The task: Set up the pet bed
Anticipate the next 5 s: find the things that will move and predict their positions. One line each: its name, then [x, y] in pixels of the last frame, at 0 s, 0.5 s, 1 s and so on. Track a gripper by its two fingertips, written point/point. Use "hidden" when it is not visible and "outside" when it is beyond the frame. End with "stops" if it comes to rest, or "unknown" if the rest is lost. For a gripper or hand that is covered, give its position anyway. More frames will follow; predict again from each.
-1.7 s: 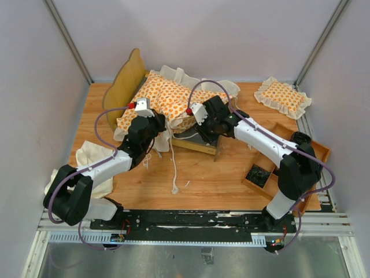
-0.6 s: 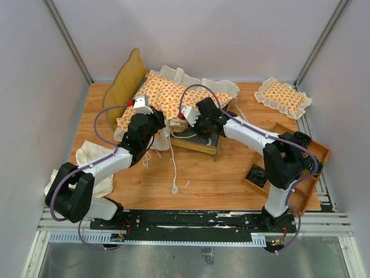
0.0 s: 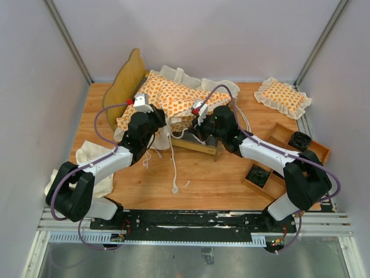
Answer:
robot's right gripper: [187, 130]/[187, 130] [182, 120]/[182, 120] [191, 129]/[191, 129] [202, 123]/[202, 123] [209, 126]/[209, 125] [203, 128]/[203, 128] [202, 136]/[202, 136] [204, 141]/[204, 141] [193, 135]/[193, 135] [184, 130]/[184, 130] [193, 125]/[193, 125]

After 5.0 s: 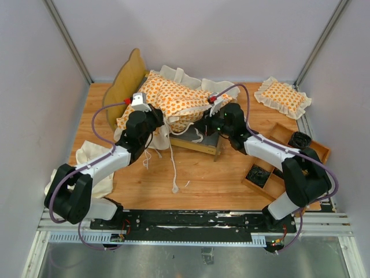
robot's right gripper: [193, 125]/[193, 125] [195, 127]/[195, 127] [199, 135]/[203, 131] [198, 136]/[199, 134] [198, 124]/[198, 124] [195, 133]/[195, 133] [191, 133]/[192, 133] [192, 127]/[192, 127] [191, 133]/[191, 133] [190, 139]/[190, 139] [190, 139]/[190, 139]

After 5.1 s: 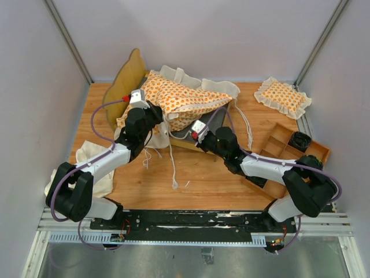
robot's left gripper: [161, 106]/[161, 106] [162, 107]/[162, 107] [161, 108]/[161, 108] [161, 108]/[161, 108] [162, 109]/[162, 109] [166, 108]/[166, 108] [167, 109]/[167, 109] [170, 109]/[170, 109] [170, 108]/[170, 108] stops
robot's right gripper: [193, 136]/[193, 136] [197, 141]/[197, 141] [194, 139]/[194, 139] [197, 139]/[197, 139] [202, 143]/[207, 139] [198, 160]/[202, 157] [207, 156]/[214, 153] [207, 150]/[216, 148] [213, 143]/[214, 143] [216, 155]/[216, 155] [206, 145]/[217, 144]

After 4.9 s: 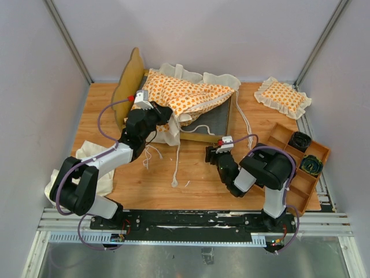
robot's left gripper: [172, 107]/[172, 107] [173, 107]/[173, 107] [175, 105]/[175, 105] [178, 106]/[178, 106] [179, 107]/[179, 107] [181, 108]/[181, 108] [181, 108]/[181, 108] [181, 108]/[181, 108] [192, 114]/[192, 114] [201, 112]/[201, 112] [210, 113]/[210, 113]
robot's right gripper: [206, 147]/[217, 146] [211, 141]/[211, 141] [215, 150]/[215, 150] [213, 158]/[213, 158] [202, 166]/[204, 166] [200, 161]/[208, 158] [193, 157]/[201, 156] [206, 157]/[206, 157] [228, 157]/[228, 157] [239, 166]/[239, 166] [221, 176]/[221, 176]

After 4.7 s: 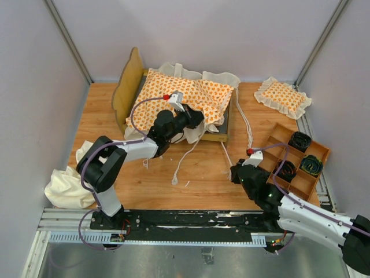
cream cloth: [80, 178] [81, 177] [82, 175] [85, 172] [84, 173] [84, 173] [84, 173] [84, 173] [82, 175] stops
robot's left gripper: [206, 113]/[206, 113] [214, 115]/[214, 115] [202, 119]/[210, 121] [175, 153]/[185, 156] [175, 171]/[183, 174] [194, 183]/[195, 183] [194, 172]/[202, 179] [195, 166]/[205, 175] [205, 169]/[208, 173] [201, 167]/[201, 167] [197, 163]/[197, 163]
robot's right gripper: [232, 167]/[232, 167] [217, 180]/[217, 180] [215, 173]/[215, 173] [215, 174]/[215, 174] [215, 172]/[215, 172] [210, 165]/[210, 165] [204, 164]/[204, 164] [203, 163]/[203, 163] [203, 163]/[203, 163] [208, 173]/[214, 172] [199, 185]/[205, 183]

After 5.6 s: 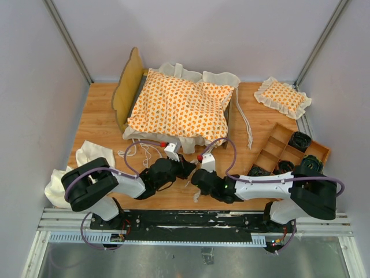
robot's left gripper: [196, 164]/[196, 164] [195, 166]/[195, 166] [196, 166]/[196, 166] [196, 167]/[196, 167] [197, 171]/[197, 171] [197, 171]/[197, 171] [199, 174]/[199, 174] [207, 178]/[207, 178] [206, 180]/[211, 184] [205, 158]/[211, 162] [206, 161]/[212, 165]
robot's right gripper: [200, 184]/[203, 183] [204, 183]/[207, 182] [200, 184]/[205, 183] [222, 179]/[222, 179] [227, 172]/[232, 172] [228, 176]/[233, 175] [235, 166]/[235, 166] [251, 150]/[251, 150] [239, 147]/[239, 147] [231, 150]/[231, 150] [231, 151]/[231, 151]

